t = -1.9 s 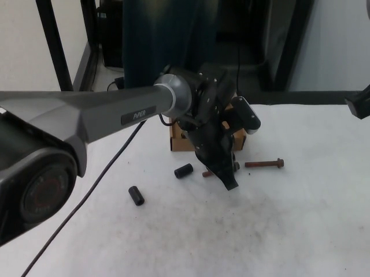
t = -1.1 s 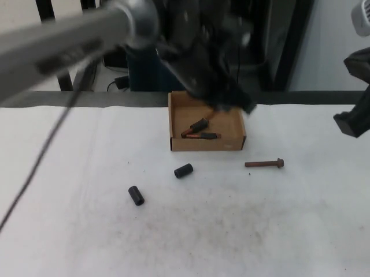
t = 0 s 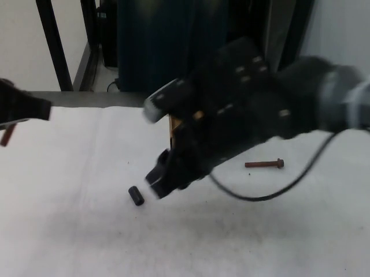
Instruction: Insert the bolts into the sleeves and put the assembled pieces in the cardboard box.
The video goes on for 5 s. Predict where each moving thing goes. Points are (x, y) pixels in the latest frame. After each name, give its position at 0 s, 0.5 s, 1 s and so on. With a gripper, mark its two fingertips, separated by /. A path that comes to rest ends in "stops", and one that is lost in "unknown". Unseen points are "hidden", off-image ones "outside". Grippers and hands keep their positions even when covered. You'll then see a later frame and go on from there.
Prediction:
rusty flanged bolt: (11, 120) hidden (1, 100) (1, 104) (1, 117) (48, 48) (111, 38) (133, 44) (132, 49) (139, 66) (143, 68)
black cylindrical sleeve: (136, 196) hidden hidden hidden hidden (173, 83) (183, 127) (186, 143) (176, 133) (162, 132) (156, 130)
robot's left gripper: (17, 110)/(25, 111) outside outside outside outside (17, 9)/(23, 5) (140, 29)/(147, 30) (126, 17)/(132, 19) (139, 60)/(145, 63) (137, 54)/(144, 57) (141, 57)/(147, 60)
robot's right gripper: (157, 177)/(171, 163) (130, 202)/(142, 186) (129, 204)/(141, 188) (134, 199)/(140, 189) (123, 120)/(131, 108) (153, 110)/(165, 100) (178, 144)/(188, 133) (187, 151)/(196, 140) (159, 152)/(169, 139) (156, 142)/(167, 129) (152, 140)/(163, 127)

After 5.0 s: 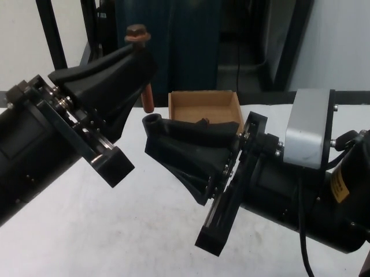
rusty flanged bolt: (143, 68) (155, 75) (155, 76) (154, 77) (151, 76) (151, 72) (156, 76) (161, 85) (143, 93) (116, 156) hidden
black cylindrical sleeve: (156, 130) (161, 124) (157, 127) (153, 130) (145, 142) (143, 146) (148, 141) (159, 130) (175, 136) (209, 131) (233, 119)
robot's left gripper: (141, 57)/(147, 60) (155, 63)/(161, 66) (159, 75)/(166, 79) (151, 66)/(159, 70) (150, 65)/(158, 69) (150, 61)/(158, 65) (155, 66)/(162, 69) (158, 75)/(165, 78) (150, 80)/(158, 84) (97, 145)/(104, 146) (85, 264)/(92, 264)
robot's right gripper: (152, 140)/(163, 127) (158, 131)/(170, 120) (161, 128)/(173, 117) (147, 142)/(160, 129) (140, 153)/(152, 139) (134, 162)/(145, 148) (144, 147)/(158, 133) (153, 138)/(168, 124) (161, 142)/(174, 130) (201, 145)/(214, 136) (230, 126)/(244, 119)

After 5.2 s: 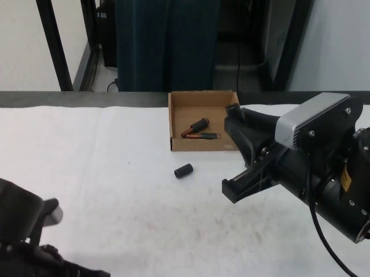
rusty flanged bolt: hidden hidden hidden hidden hidden hidden (142, 172) (139, 94) (140, 85) (148, 91) (150, 100)
black cylindrical sleeve: (236, 117) (243, 113) (243, 115) (243, 114) (247, 112) (248, 112) (227, 136) (190, 173) (168, 173) (166, 151) (165, 146)
robot's left gripper: outside outside outside outside outside outside (141, 138)/(147, 142) (137, 82)/(144, 83) (137, 87)/(143, 86) (150, 84)/(156, 84) (144, 99)/(150, 101)
robot's right gripper: (231, 124)/(245, 117) (237, 122)/(251, 115) (237, 123)/(251, 115) (237, 123)/(251, 115) (241, 118)/(256, 111) (245, 118)/(260, 110) (226, 142)/(239, 134) (168, 198)/(178, 186) (165, 171)/(177, 161) (161, 157)/(174, 148) (161, 156)/(174, 147)

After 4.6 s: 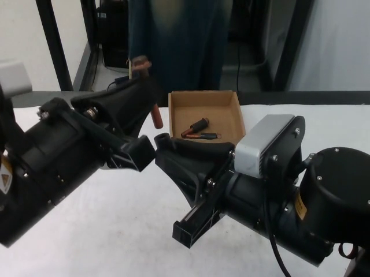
rusty flanged bolt: (149, 92) (151, 102) (152, 110) (154, 112) hidden hidden (188, 146) (223, 128) (233, 106) (227, 114) (222, 122)
black cylindrical sleeve: (166, 146) (164, 146) (163, 145) (163, 140) hidden hidden (185, 141) (221, 124) (231, 102) (225, 110) (220, 118)
robot's left gripper: (146, 84)/(153, 85) (143, 99)/(150, 100) (147, 101)/(154, 102) (149, 104)/(155, 105) (149, 104)/(156, 105) (131, 104)/(167, 107) (78, 61)/(124, 69) (102, 157)/(103, 157) (106, 167)/(106, 167) (105, 171)/(105, 172) (105, 171)/(106, 171)
robot's right gripper: (162, 157)/(174, 147) (161, 156)/(174, 147) (157, 159)/(169, 149) (158, 148)/(171, 138) (157, 146)/(171, 135) (156, 136)/(170, 125) (176, 166)/(189, 157) (225, 114)/(237, 109) (226, 102)/(236, 98) (218, 125)/(227, 122) (216, 117)/(238, 110)

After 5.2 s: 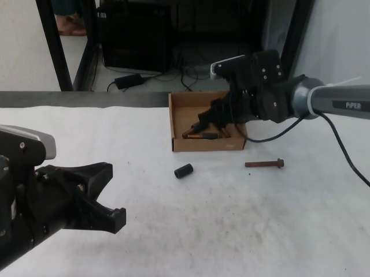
rusty flanged bolt: (265, 164) (265, 164) (265, 164) (265, 164) (263, 161) (259, 160) (247, 162) (223, 166) (217, 238) (212, 262) (210, 264)
robot's left gripper: (105, 171)/(106, 171) (96, 167)/(97, 167) (92, 165)/(92, 166) (92, 166)/(92, 166) (92, 166)/(92, 166) (92, 166)/(92, 166) (92, 166)/(92, 166) (92, 165)/(92, 166) (90, 162)/(90, 162) stops
robot's right gripper: (215, 107)/(238, 100) (214, 92)/(235, 74) (278, 178)/(277, 160) (284, 171)/(281, 153) (273, 164)/(270, 150) (269, 167)/(267, 162) (271, 174)/(271, 169) (223, 166)/(229, 165) (211, 233)/(217, 236) (193, 259)/(221, 272) (177, 210)/(198, 206)

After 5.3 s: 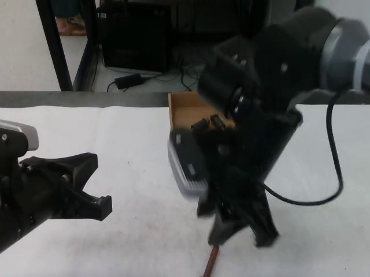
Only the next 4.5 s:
rusty flanged bolt: (210, 264) (210, 264) (211, 264) (211, 264) (210, 259) (187, 211) (248, 143) (294, 132) (324, 136) (330, 133)
robot's left gripper: (90, 161)/(90, 161) (58, 153)/(59, 153) (21, 144)/(21, 144) (21, 144)/(21, 144) (21, 144)/(21, 144) (42, 147)/(43, 147) (123, 165)/(130, 170) (162, 141)/(172, 152) (173, 155)/(183, 165) (185, 164)/(192, 175)
robot's right gripper: (215, 236)/(205, 209) (218, 268)/(200, 254) (216, 275)/(198, 263) (215, 266)/(203, 258) (220, 261)/(214, 256) (176, 204)/(179, 199) (253, 134)/(258, 132) (311, 118)/(315, 117) (324, 143)/(328, 142) (330, 138)/(334, 137)

